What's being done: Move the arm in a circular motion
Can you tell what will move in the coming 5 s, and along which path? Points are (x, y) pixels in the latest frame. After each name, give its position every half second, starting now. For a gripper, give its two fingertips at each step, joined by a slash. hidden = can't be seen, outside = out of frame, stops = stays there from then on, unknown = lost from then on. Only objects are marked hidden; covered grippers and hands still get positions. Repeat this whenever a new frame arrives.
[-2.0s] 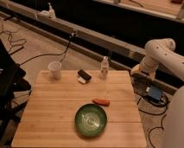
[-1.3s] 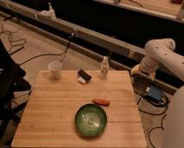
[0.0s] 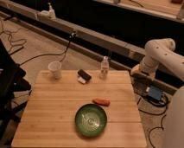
robot's right gripper: (134, 75)/(153, 80) (139, 77)/(147, 79) (133, 80)/(134, 80) (118, 83)/(119, 83) (107, 90)/(108, 89) (118, 93)/(119, 93) (126, 82)/(127, 81) (113, 79)/(114, 79) (103, 88)/(104, 88) (112, 93)/(113, 93) (127, 86)/(128, 86)

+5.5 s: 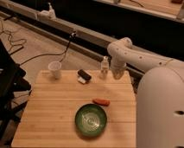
robot's right gripper: (117, 79)/(118, 79) (104, 84)/(105, 84) (109, 95)/(110, 94) (127, 88)/(128, 88) (123, 80)/(124, 79) (110, 82)/(111, 82) (109, 92)/(110, 92) (124, 90)/(125, 89) (120, 80)/(122, 80) (108, 83)/(109, 82) (113, 91)/(114, 90)

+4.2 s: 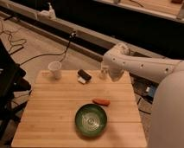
robot's right gripper: (116, 80)/(117, 80) (107, 86)/(108, 86) (120, 90)/(121, 90) (123, 86)/(124, 86) (109, 84)/(110, 84) (106, 91)/(107, 91) (121, 88)/(122, 88) (119, 82)/(120, 82) (106, 85)/(107, 85) (115, 88)/(116, 87) (124, 83)/(125, 83)

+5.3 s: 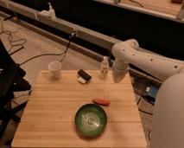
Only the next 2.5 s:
robot's right gripper: (117, 82)/(118, 82) (108, 87)/(109, 86) (116, 91)/(117, 91) (126, 81)/(127, 81) (113, 79)/(115, 78) (110, 90)/(111, 90)

